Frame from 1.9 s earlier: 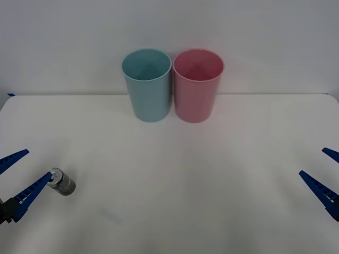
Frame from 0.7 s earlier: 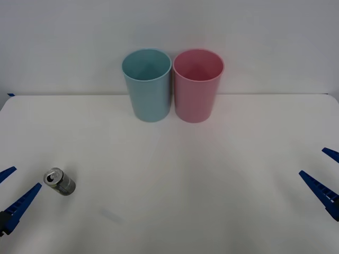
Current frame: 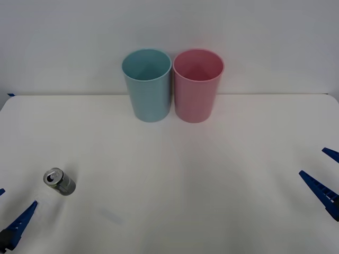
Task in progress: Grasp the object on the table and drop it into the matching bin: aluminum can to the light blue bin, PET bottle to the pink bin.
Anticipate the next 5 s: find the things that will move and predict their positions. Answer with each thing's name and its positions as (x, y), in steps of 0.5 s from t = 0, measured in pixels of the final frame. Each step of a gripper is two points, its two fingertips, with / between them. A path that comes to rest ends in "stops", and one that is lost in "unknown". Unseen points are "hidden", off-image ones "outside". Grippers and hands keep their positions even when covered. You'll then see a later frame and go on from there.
aluminum can: (60, 182) (60, 182) (60, 182) (60, 182) (60, 182) (60, 182) (59, 182) (57, 182) (48, 169) (37, 152) (25, 135)
robot's left gripper: (34, 203)/(4, 191) (42, 208)/(10, 200) (54, 205)/(21, 199) (66, 195)/(36, 190) (76, 185)/(47, 180) (80, 179)/(52, 174) (74, 178)/(58, 175) (66, 177)/(64, 177) (58, 169)/(56, 168) (48, 150)/(46, 150) (36, 127)/(34, 127)

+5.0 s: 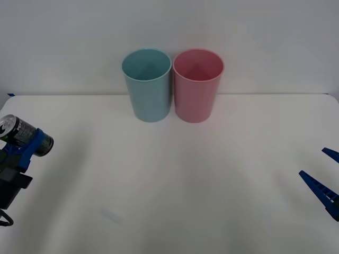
aluminum can: (25, 135) (47, 98) (76, 66) (103, 43) (126, 31) (139, 28) (141, 33) hidden hidden hidden hidden
robot's left gripper: (36, 127)/(34, 127) (56, 93)/(54, 92) (89, 59)/(87, 59) (113, 37)/(112, 37) (136, 27)/(134, 27) (146, 25)/(144, 24) (155, 27)/(138, 23) (153, 29)/(126, 22) (129, 40)/(102, 33) (88, 65)/(61, 55) (48, 92)/(23, 78)

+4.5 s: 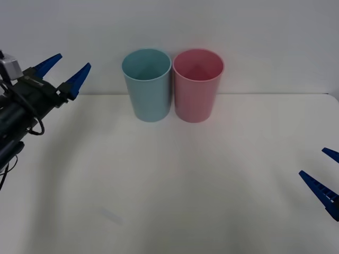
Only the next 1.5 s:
robot's left gripper: (85, 66)/(59, 57) (45, 94)/(20, 80) (14, 131)/outside (14, 155)/outside

